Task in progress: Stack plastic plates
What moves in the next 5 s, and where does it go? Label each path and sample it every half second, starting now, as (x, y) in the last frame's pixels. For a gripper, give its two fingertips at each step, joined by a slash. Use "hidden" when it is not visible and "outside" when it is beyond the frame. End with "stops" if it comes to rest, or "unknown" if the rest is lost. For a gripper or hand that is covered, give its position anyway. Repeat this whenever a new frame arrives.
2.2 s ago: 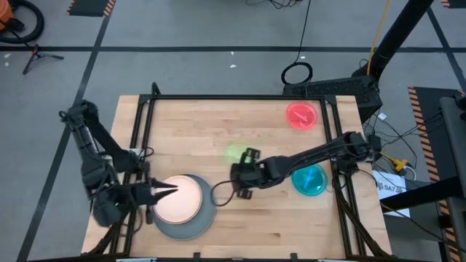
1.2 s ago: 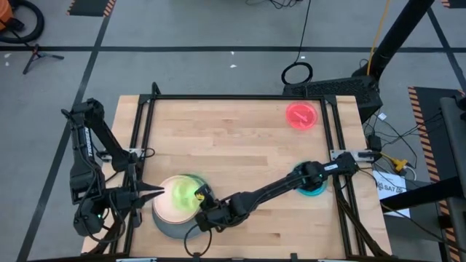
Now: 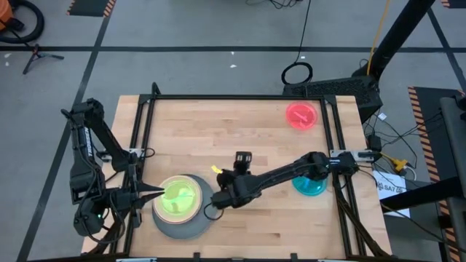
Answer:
blue translucent plate: (309, 179) (309, 179) (309, 179) (309, 179) (309, 179) (300, 172) (257, 152) (214, 161) (194, 181) (185, 190) (183, 190)
robot's left gripper: (165, 190)/(165, 194) (166, 189)/(166, 192) (178, 166)/(179, 169) (178, 148)/(180, 150) (177, 145)/(178, 147) (177, 138)/(178, 140) (177, 139)/(179, 141) (177, 155)/(178, 157) stops
robot's right gripper: (239, 166)/(240, 162) (274, 167)/(276, 163) (289, 182)/(292, 179) (293, 183)/(297, 181) (291, 182)/(295, 180) (287, 179)/(287, 179) (256, 164)/(256, 164) (226, 173)/(226, 173) (207, 188)/(207, 188) (203, 191)/(202, 191) (198, 192)/(195, 192)

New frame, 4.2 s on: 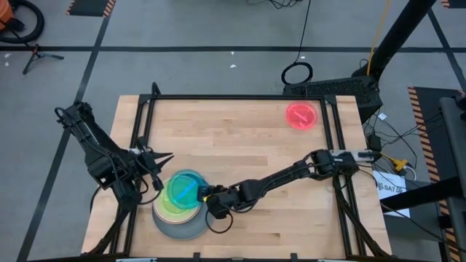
blue translucent plate: (186, 189) (184, 190) (183, 190) (181, 191) (179, 194) stops
red translucent plate: (301, 116) (301, 116) (301, 116) (301, 116) (301, 116) (301, 116) (301, 116) (301, 116) (301, 116) (277, 132) (237, 160)
robot's right gripper: (205, 191)/(205, 191) (200, 192)/(198, 192) (198, 192)/(194, 191) (198, 188)/(195, 184) (201, 186)/(198, 181) (233, 146)/(234, 140) (273, 116)/(278, 112) (283, 116)/(288, 112) (285, 117)/(290, 114) (283, 116)/(283, 116) (236, 154)/(236, 154)

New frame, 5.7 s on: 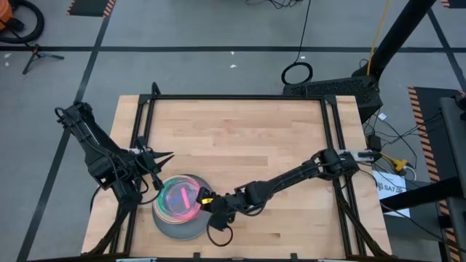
robot's left gripper: (174, 153)/(175, 155) (174, 153)/(175, 155) (174, 153)/(175, 155) (175, 155)/(176, 158) (176, 155)/(177, 158) (177, 163)/(178, 165) (200, 213)/(199, 215) (207, 163)/(206, 165) (180, 153)/(179, 156) (166, 147)/(166, 150) (180, 159)/(180, 161)
robot's right gripper: (201, 209)/(200, 208) (199, 206)/(195, 203) (198, 193)/(196, 189) (202, 200)/(201, 199) (197, 196)/(197, 196) (202, 189)/(201, 189) (233, 166)/(233, 166) (265, 151)/(265, 151) (286, 146)/(286, 146) (291, 142)/(291, 142) (292, 147)/(292, 147)

